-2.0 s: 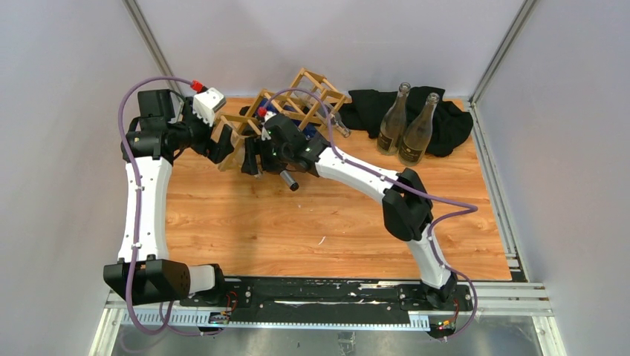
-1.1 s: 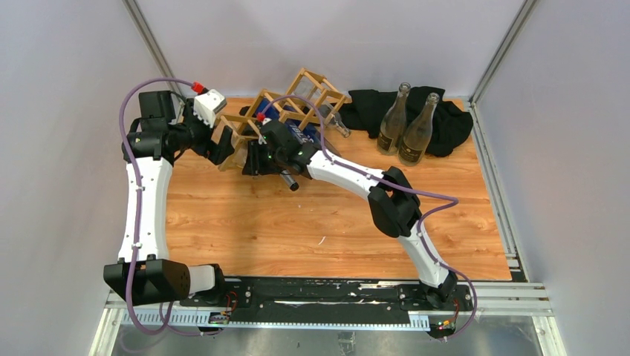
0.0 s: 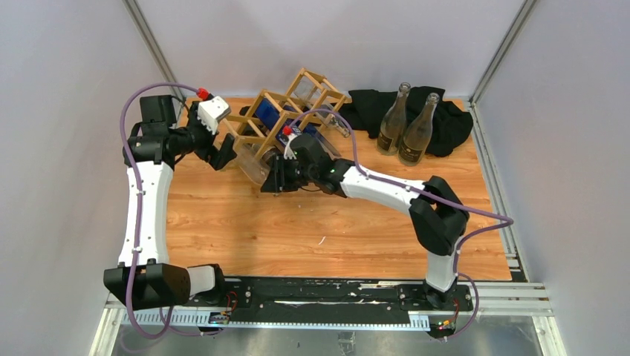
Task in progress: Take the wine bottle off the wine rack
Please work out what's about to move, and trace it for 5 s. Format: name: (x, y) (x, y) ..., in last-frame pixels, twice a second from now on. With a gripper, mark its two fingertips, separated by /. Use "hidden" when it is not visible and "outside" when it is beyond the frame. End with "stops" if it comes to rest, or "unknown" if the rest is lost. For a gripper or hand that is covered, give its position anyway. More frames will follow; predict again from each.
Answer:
clear glass bottle: (255, 166) (268, 177) (276, 192) (282, 202) (281, 200) (282, 192) (290, 175) (292, 167) (290, 166) (292, 171) (344, 153)
robot's left gripper: (216, 132)/(237, 154) (234, 142)/(247, 170) (254, 163)/(254, 197) (263, 178)/(254, 211) (261, 176)/(258, 206) (262, 175)/(262, 196) (270, 174)/(275, 195) (281, 183)/(285, 203) (286, 189)/(287, 208) (282, 179)/(287, 209) (261, 156)/(275, 180)
robot's right gripper: (262, 190)/(269, 189) (279, 201)/(286, 200) (295, 210)/(302, 208) (302, 218)/(309, 216) (297, 212)/(304, 210) (292, 208)/(305, 202) (302, 195)/(319, 180) (294, 176)/(308, 156) (283, 180)/(290, 160) (285, 175)/(294, 160) (340, 149)/(357, 142)

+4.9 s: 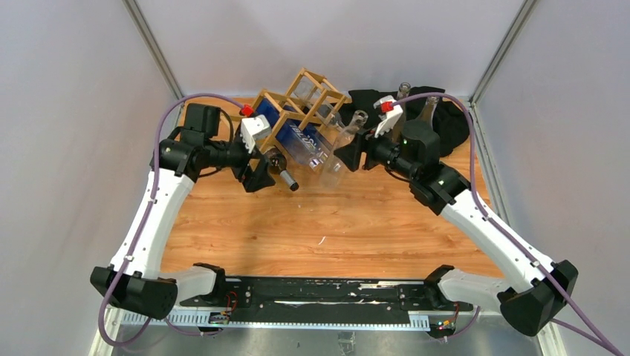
clear glass bottle: (339, 154) (368, 148) (368, 147) (366, 139) stops
robot's left gripper: (263, 157)/(276, 182) (251, 153)/(267, 176) (248, 153)/(264, 175) (248, 153)/(263, 175) (247, 152)/(263, 175) (247, 152)/(263, 175) (247, 150)/(264, 173) (248, 150)/(264, 173) (248, 149)/(264, 174) (251, 154)/(264, 181) (251, 154)/(261, 185)
robot's right gripper: (335, 150)/(351, 143) (364, 143)/(383, 139) (362, 139)/(380, 136) (359, 130)/(377, 127) (358, 130)/(376, 128) (357, 124)/(383, 122) (354, 119)/(382, 118) (300, 144)/(323, 139) (290, 153)/(311, 150) (288, 155)/(302, 156) (291, 159)/(304, 161)

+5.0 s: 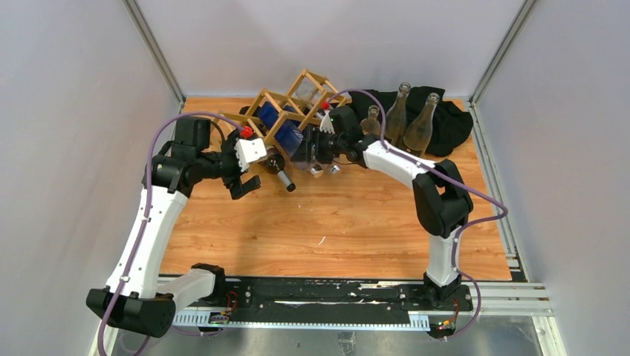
blue square bottle: (288, 138) (303, 154) (309, 167) (306, 176) (302, 185) (301, 187) (303, 187) (297, 171) (299, 169) (299, 171) (314, 176)
robot's left gripper: (251, 154)/(261, 185) (256, 151)/(261, 183) (264, 153)/(263, 186) (271, 156)/(267, 190) (278, 160)/(270, 192) (276, 168)/(271, 189) (278, 173)/(276, 195) (283, 179)/(287, 199) (292, 184)/(295, 200) (295, 188)/(297, 203) (289, 171)/(295, 196)
robot's right gripper: (292, 160)/(305, 162) (309, 176)/(322, 179) (317, 188)/(330, 192) (318, 194)/(330, 197) (306, 199)/(318, 200) (300, 206)/(312, 205) (303, 191)/(316, 186) (314, 176)/(325, 165) (309, 166)/(320, 153) (292, 164)/(301, 150) (302, 173)/(312, 162)

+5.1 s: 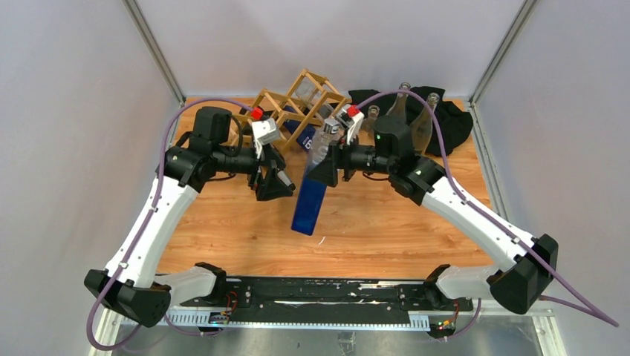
blue square bottle: (317, 177) (370, 169) (390, 155) (393, 148) stops
wide clear glass bottle: (321, 108) (321, 108) (321, 108) (321, 108) (321, 108) (321, 108) (321, 108) (321, 108) (320, 108) (314, 108) (304, 109)
wooden wine rack: (281, 118) (281, 118) (281, 118) (281, 118) (281, 118) (281, 118) (281, 118) (281, 118) (280, 118) (274, 119) (264, 120)
dark wine bottle: (268, 155) (268, 155) (268, 155) (268, 155) (268, 155) (268, 155) (268, 155) (268, 155) (267, 155) (262, 155) (253, 157)
blue bottle lettered BLUE: (311, 141) (311, 141) (311, 141) (311, 141) (311, 141) (311, 141) (311, 141) (311, 141) (310, 141) (305, 142) (296, 143)
robot's left gripper: (286, 167)/(294, 192) (272, 154)/(285, 178) (271, 153)/(284, 178) (271, 153)/(283, 178) (270, 153)/(282, 179) (266, 151)/(279, 176) (230, 136)/(246, 151) (218, 148)/(232, 159) (229, 151)/(231, 153) (219, 153)/(221, 155) (201, 147)/(218, 163)
robot's right gripper: (307, 174)/(319, 163) (365, 162)/(385, 156) (382, 144)/(404, 141) (385, 138)/(406, 137) (384, 135)/(410, 134) (393, 112)/(423, 112) (336, 99)/(363, 92) (315, 119)/(339, 111) (314, 125)/(338, 115) (313, 132)/(337, 122) (308, 133)/(331, 126)

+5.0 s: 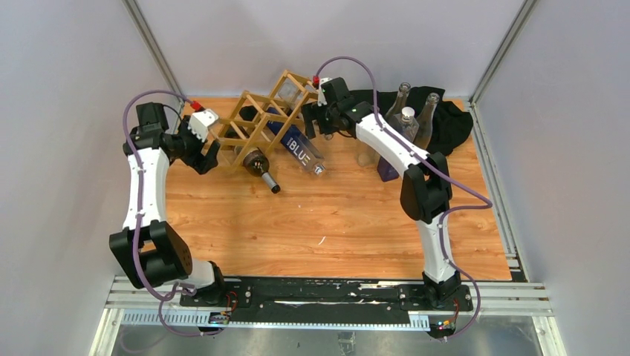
wide clear glass bottle: (303, 109) (303, 109) (306, 114) (311, 122) (318, 129) (320, 140) (312, 170) (310, 179) (309, 180) (314, 165) (314, 163)
robot's left gripper: (200, 146)/(218, 163) (207, 131)/(227, 152) (227, 134)/(242, 158) (233, 136)/(245, 160) (239, 139)/(250, 167) (260, 141)/(264, 174) (282, 143)/(276, 177) (287, 156)/(278, 187) (286, 165)/(282, 186) (292, 171)/(294, 192) (304, 184)/(305, 204)
robot's right gripper: (308, 133)/(331, 126) (309, 135)/(322, 132) (314, 141)/(321, 140) (318, 148)/(325, 148) (326, 155)/(333, 156) (329, 165)/(337, 164) (330, 197)/(337, 195) (321, 202)/(328, 198) (312, 201)/(331, 190) (318, 185)/(339, 172) (301, 172)/(317, 153)

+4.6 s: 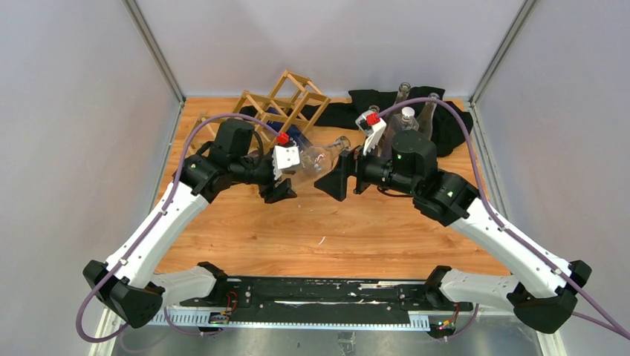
wide clear glass bottle: (315, 161) (314, 164) (325, 166) (356, 167) (380, 171) (402, 175) (420, 167) (426, 160) stops
robot's left gripper: (295, 174)/(298, 195) (305, 186)/(305, 205) (297, 170)/(301, 199) (269, 152)/(281, 175) (263, 149)/(277, 172) (263, 143)/(277, 167) (264, 142)/(278, 166) (266, 138)/(280, 162) (266, 138)/(280, 162) (252, 134)/(269, 155) (223, 130)/(244, 148)
robot's right gripper: (315, 183)/(335, 168) (298, 170)/(312, 152) (306, 175)/(318, 162) (345, 157)/(363, 150) (364, 155)/(383, 151) (394, 166)/(414, 166) (419, 152)/(439, 157) (423, 143)/(442, 149) (422, 140)/(448, 149) (435, 113)/(465, 126) (329, 119)/(361, 114)

